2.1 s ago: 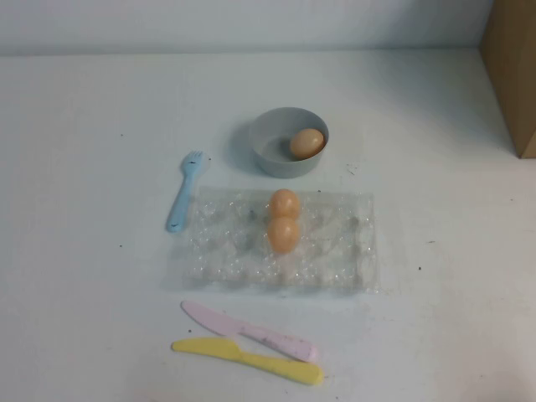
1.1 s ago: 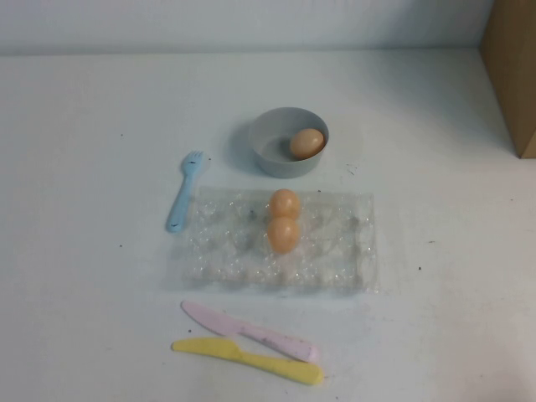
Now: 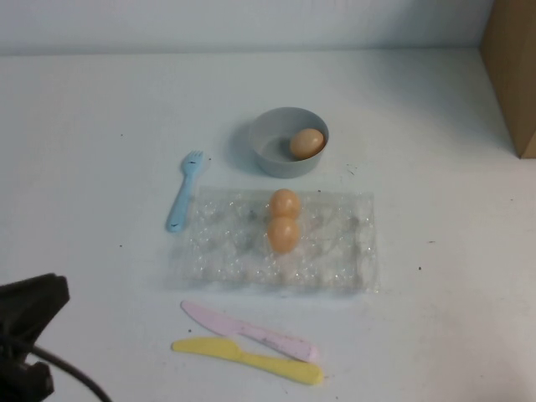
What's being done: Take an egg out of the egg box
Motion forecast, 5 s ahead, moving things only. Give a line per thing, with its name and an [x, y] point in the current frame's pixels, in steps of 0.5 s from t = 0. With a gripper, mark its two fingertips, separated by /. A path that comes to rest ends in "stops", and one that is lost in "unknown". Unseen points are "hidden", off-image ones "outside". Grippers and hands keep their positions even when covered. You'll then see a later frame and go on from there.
brown egg: [283, 234] [283, 234] [283, 234] [283, 234] [283, 234] [283, 234] [283, 234] [283, 233] [284, 224] [285, 215] [285, 200]
robot's left gripper: [61, 286]/[61, 286] [141, 206]/[141, 206] [226, 199]/[226, 199] [281, 184]/[283, 230] [294, 212]/[294, 250] [287, 213]/[287, 249] [283, 219]/[283, 254] [284, 212]/[284, 246] [284, 218]/[284, 249] [285, 218]/[285, 243] [285, 187]/[286, 214]

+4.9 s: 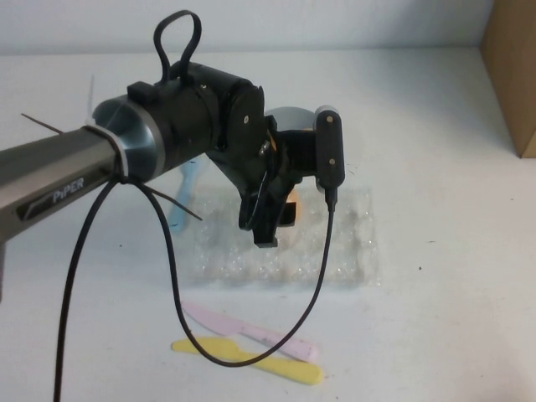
brown egg: [286, 209] [281, 163] [279, 128] [271, 142] stops
robot's left gripper: [285, 193]/[285, 220] [291, 111]/[302, 137] [271, 117]/[285, 138] [271, 93]/[288, 117] [234, 88]/[235, 88] [136, 196]/[136, 196] [62, 270]/[63, 270] [60, 331]/[61, 331] [69, 348]/[69, 348] [21, 336]/[21, 336] outside

